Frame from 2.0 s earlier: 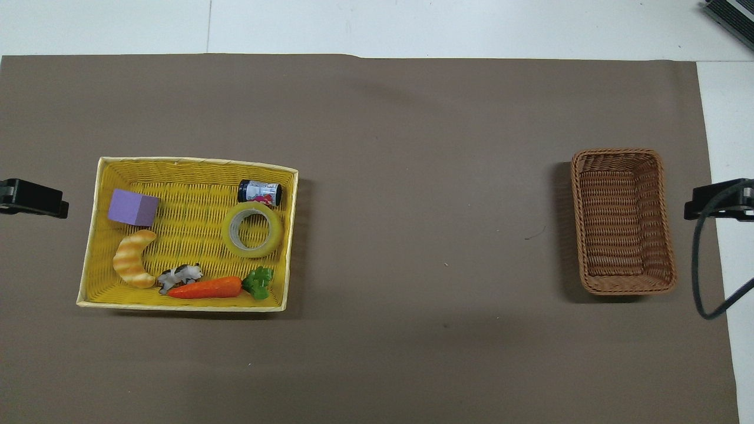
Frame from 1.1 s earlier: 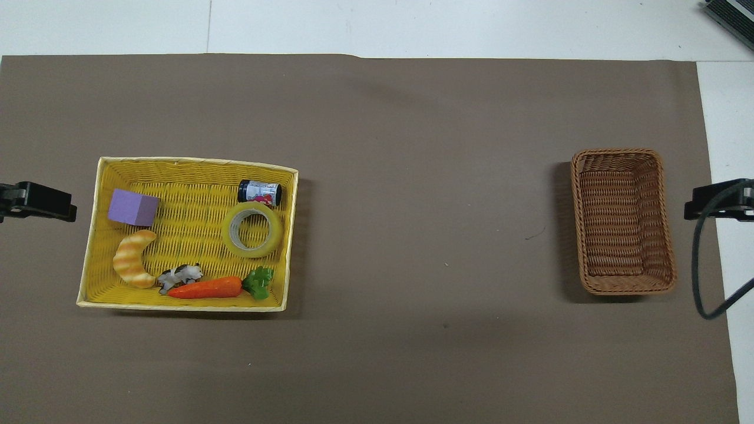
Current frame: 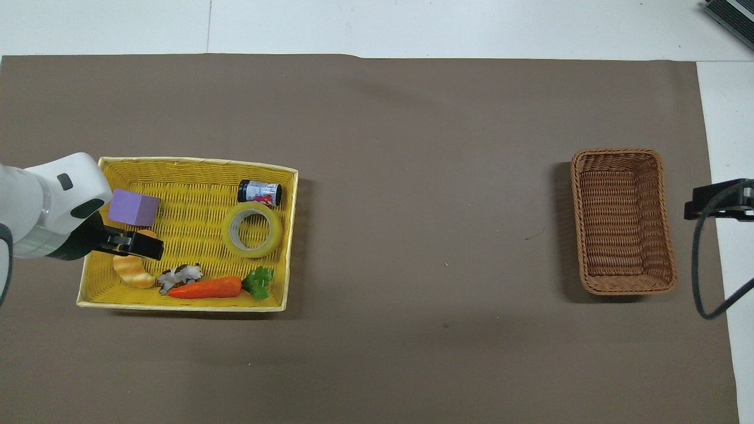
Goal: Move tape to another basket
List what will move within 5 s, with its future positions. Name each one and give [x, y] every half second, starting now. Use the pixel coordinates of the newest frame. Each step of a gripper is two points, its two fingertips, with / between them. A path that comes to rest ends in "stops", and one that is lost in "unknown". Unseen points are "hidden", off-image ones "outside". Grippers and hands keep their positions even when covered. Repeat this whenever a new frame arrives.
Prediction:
yellow tape roll: [252, 230] [252, 230] [252, 230] [252, 230] [251, 231] [247, 224] [227, 207] [252, 195] [342, 206] [369, 238] [362, 254]
robot's left gripper: [156, 252]/[104, 244] [189, 230]/[136, 233] [206, 219]/[155, 233] [240, 217]/[195, 229] [242, 234]/[215, 241] [231, 232]/[221, 234] [204, 215]/[193, 218] [229, 204]/[218, 209] [336, 200]/[326, 204] [354, 236]/[344, 238] [344, 254]/[335, 254]
robot's right gripper: outside/[692, 211] outside/[692, 211] outside/[692, 211] outside/[692, 211] outside/[692, 211] outside/[692, 211] outside/[692, 211] outside/[692, 211] outside/[697, 218] [687, 222]/[626, 213] [540, 214]/[491, 206]

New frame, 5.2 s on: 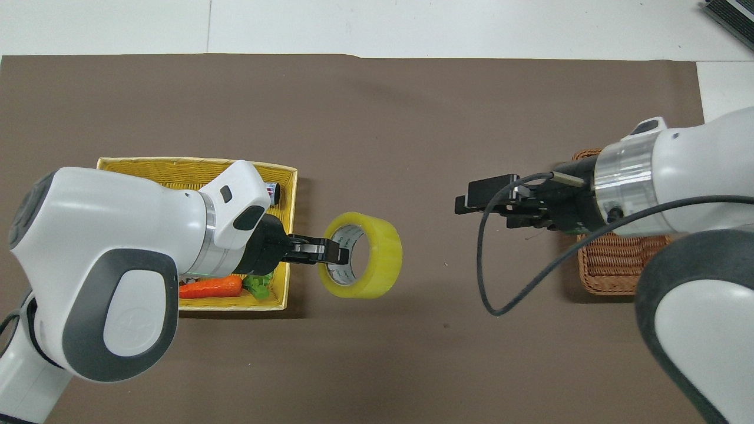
yellow tape roll: [360, 256] [360, 256] [362, 257] [365, 253] [370, 250] [387, 238] [489, 209] [602, 182] [617, 198] [618, 219] [616, 225]
robot's left gripper: [344, 254]/[335, 254] [345, 255]/[335, 254] [346, 256]/[336, 255] [350, 249]/[340, 249] [353, 250]/[342, 251] [341, 230]/[300, 241] [219, 224]/[170, 235] [128, 207]/[66, 211] [92, 185]/[28, 187] [89, 181]/[24, 182] [69, 174]/[1, 175]
robot's right gripper: [505, 220]/[458, 207] [443, 241]/[398, 221] [428, 250]/[382, 233] [411, 258]/[367, 245] [399, 255]/[372, 246] [414, 245]/[389, 236] [502, 207]/[483, 195] [623, 192]/[610, 179] [636, 205]/[624, 197] [636, 228]/[625, 223] [632, 232]/[620, 228]

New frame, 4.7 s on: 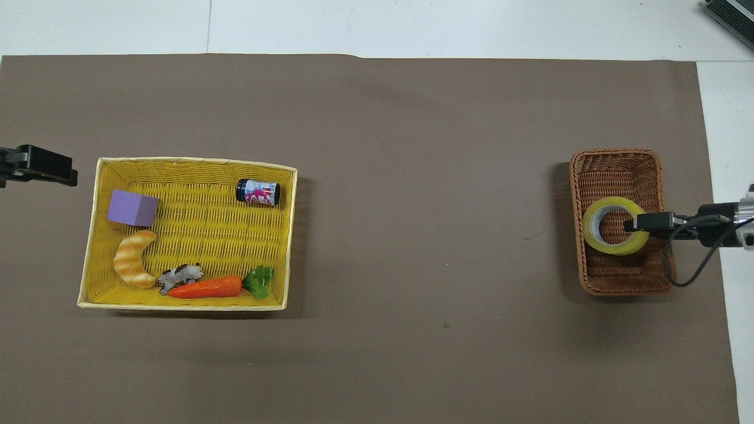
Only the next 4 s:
robot's right gripper: [633, 230]/[622, 226] [642, 231]/[625, 224] [678, 187]/[646, 186] [663, 167]/[615, 164] [628, 187]/[575, 175] [750, 219]/[682, 198] [752, 230]/[683, 211] outside/[687, 215] outside/[688, 218]

